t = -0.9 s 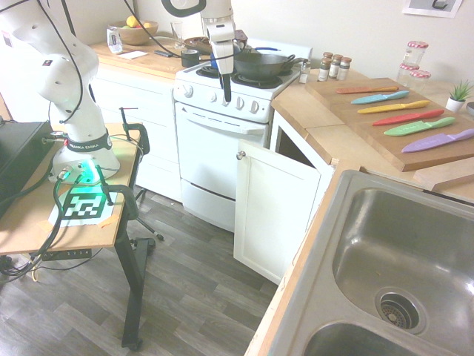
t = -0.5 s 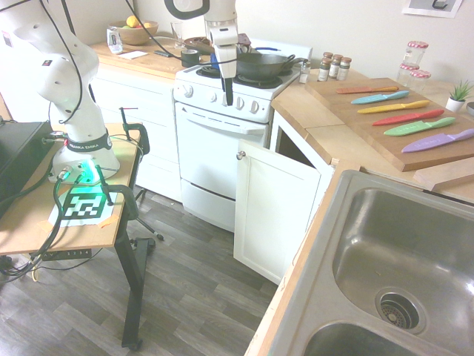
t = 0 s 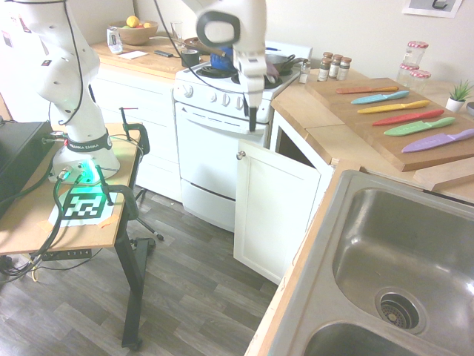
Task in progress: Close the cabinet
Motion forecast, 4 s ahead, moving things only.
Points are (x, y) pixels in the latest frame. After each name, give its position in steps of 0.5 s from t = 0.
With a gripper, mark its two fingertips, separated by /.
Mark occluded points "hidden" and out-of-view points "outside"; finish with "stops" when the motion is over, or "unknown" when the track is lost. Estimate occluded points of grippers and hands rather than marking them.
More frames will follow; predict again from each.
white cabinet door: (270, 213) (270, 213) (270, 213) (270, 213) (270, 213) (270, 213) (273, 211) (284, 207) (287, 205)
robot gripper: (252, 131)/(247, 116) (270, 173)/(265, 154) (273, 195)/(267, 175) (268, 187)/(264, 172) (265, 180)/(261, 171) (263, 173)/(261, 169) (265, 167)/(263, 164) (273, 167)/(270, 164) (273, 160)/(270, 158)

